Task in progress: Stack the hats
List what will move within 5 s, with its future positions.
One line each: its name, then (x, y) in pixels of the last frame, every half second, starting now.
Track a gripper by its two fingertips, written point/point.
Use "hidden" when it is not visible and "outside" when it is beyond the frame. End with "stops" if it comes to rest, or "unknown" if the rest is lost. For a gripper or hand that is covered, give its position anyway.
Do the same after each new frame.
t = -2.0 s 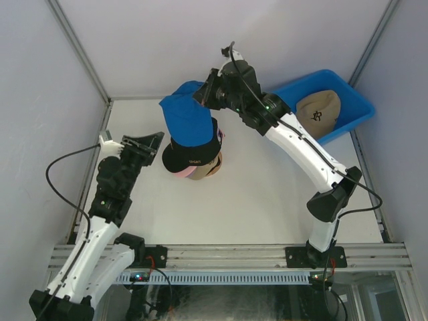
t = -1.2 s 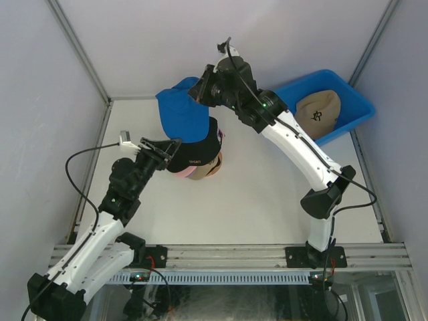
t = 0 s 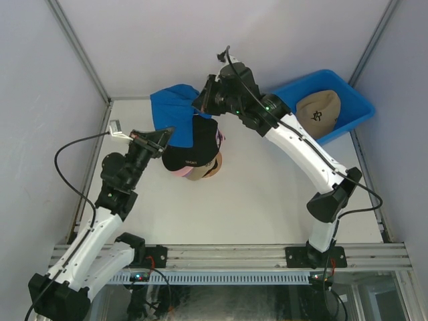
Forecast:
blue baseball cap: (178, 113) (190, 103) (207, 94) (218, 109) (222, 118) (222, 123) (216, 126) (211, 121) (205, 116) (200, 110) (192, 100)
robot's left gripper: (172, 127)/(172, 127) (179, 108)/(179, 108) (189, 105)/(189, 105) (192, 118)/(192, 118) (195, 125)/(195, 125) (191, 123)/(184, 121) (184, 125)/(176, 123) (182, 132)/(175, 130) (179, 137)/(169, 135) (182, 140)/(169, 137) (181, 141)/(167, 138)
robot's right gripper: (195, 103)/(195, 103) (243, 88)/(248, 89) (268, 85)/(274, 90) (261, 89)/(260, 94) (243, 109)/(239, 110) (243, 107)/(242, 107) (234, 98)/(234, 99) (215, 78)/(214, 78) (194, 69)/(194, 70) (184, 62)/(184, 62) (178, 58)/(178, 58)

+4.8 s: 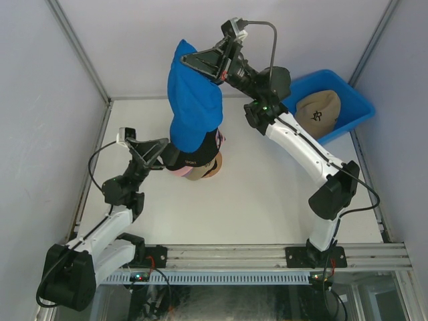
blue baseball cap: (193, 98) (188, 104) (189, 119) (190, 124) (189, 129) (186, 133) (184, 136) (185, 134) (184, 129) (188, 131) (190, 136)
robot's left gripper: (181, 141)/(168, 138) (179, 136)/(167, 133) (168, 130)/(168, 130) (163, 138)/(163, 138) (159, 140)/(159, 140) (160, 143)/(160, 143) (157, 145)/(157, 145) (157, 144)/(157, 144) (153, 132)/(153, 132) (159, 136)/(159, 136) (161, 142)/(161, 142)
robot's right gripper: (179, 59)/(179, 59) (171, 67)/(171, 68) (179, 87)/(179, 87) (206, 92)/(206, 92) (202, 106)/(202, 107) (200, 108)/(201, 112) (202, 112)/(205, 118) (211, 111)/(216, 117) (220, 105)/(226, 111) (220, 106)/(227, 112) (214, 102)/(221, 107)

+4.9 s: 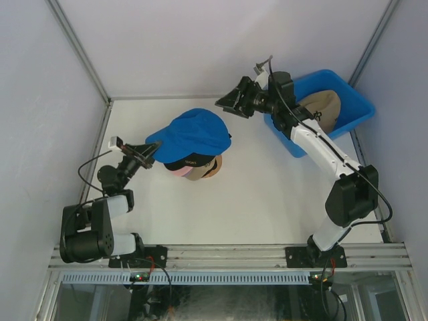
blue baseball cap: (191, 136) (189, 138) (187, 142) (187, 145) (188, 146) (188, 146) (188, 145) stops
robot's left gripper: (161, 141)/(161, 141) (159, 145)/(159, 145) (160, 151)/(160, 151) (161, 154)/(161, 154) (163, 157)/(163, 157) (163, 159)/(162, 158) (162, 154)/(162, 154) (162, 151)/(162, 151) (163, 152)/(162, 150) (161, 162)/(157, 155) (158, 160)/(158, 160)
robot's right gripper: (216, 104)/(223, 109) (202, 108)/(211, 111) (192, 111)/(202, 111) (184, 118)/(194, 117) (180, 126)/(191, 124) (182, 130)/(193, 127) (183, 130)/(195, 126) (203, 128)/(218, 127) (214, 141)/(230, 142) (211, 134)/(227, 135) (208, 127)/(224, 127)

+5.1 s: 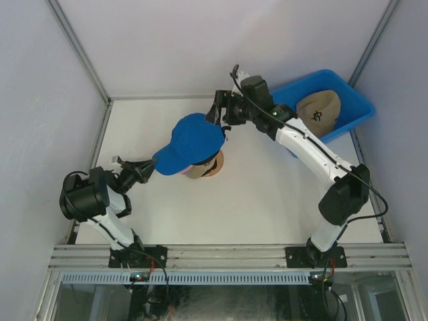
robot's left gripper: (158, 159)/(158, 159) (156, 154)/(156, 154) (156, 154)/(156, 154) (156, 153)/(156, 153) (155, 152)/(155, 152) (153, 149)/(153, 149) (151, 146)/(151, 146) (152, 147)/(152, 147) (152, 151)/(150, 148) (153, 158)/(151, 153) (147, 171)/(148, 164)
robot's right gripper: (205, 120)/(222, 119) (186, 115)/(202, 110) (185, 121)/(198, 114) (182, 123)/(192, 116) (185, 119)/(187, 118) (188, 117)/(190, 115) (191, 111)/(193, 110) (189, 118)/(191, 116) (189, 121)/(191, 119) (188, 126)/(192, 123) (184, 127)/(194, 120)

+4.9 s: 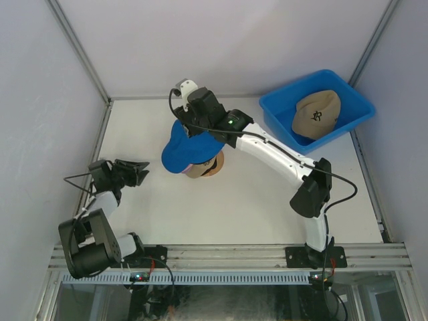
robot's left gripper: (148, 170)/(148, 163) (146, 178)/(147, 170) (142, 172)/(144, 165) (147, 144)/(149, 138) (159, 132)/(163, 126) (164, 130)/(168, 124) (169, 130)/(174, 124) (162, 127)/(167, 121) (153, 125)/(158, 118) (155, 123)/(159, 117) (156, 123)/(160, 116)
robot's right gripper: (184, 127)/(194, 120) (184, 130)/(195, 122) (195, 114)/(210, 109) (221, 103)/(234, 102) (209, 114)/(220, 113) (209, 115)/(220, 115) (210, 112)/(221, 112) (223, 101)/(234, 102) (298, 85)/(311, 92) (317, 100)/(329, 109) (316, 108)/(326, 116)

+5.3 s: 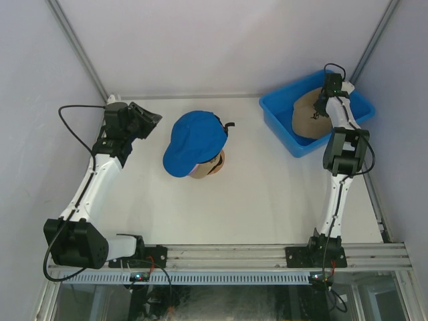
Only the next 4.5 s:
tan cap with black logo: (315, 113) (316, 99) (300, 81) (251, 87) (225, 95) (216, 100) (212, 104) (207, 107) (195, 103) (209, 114)
robot's left gripper: (156, 123)/(160, 117) (152, 120)/(157, 114) (149, 115)/(154, 109) (183, 130)/(189, 127) (186, 138)/(192, 136) (189, 139)/(196, 139) (196, 134)/(202, 134) (202, 130)/(202, 130) (187, 125)/(187, 125) (195, 134)/(195, 134)
robot's right gripper: (321, 113)/(321, 113) (322, 103)/(322, 103) (319, 79)/(319, 79) (255, 91)/(256, 91) (232, 103)/(232, 104) (229, 103)/(229, 104) (223, 107)/(223, 108) (220, 109)/(221, 109) (248, 100)/(256, 105) (252, 94)/(271, 88)

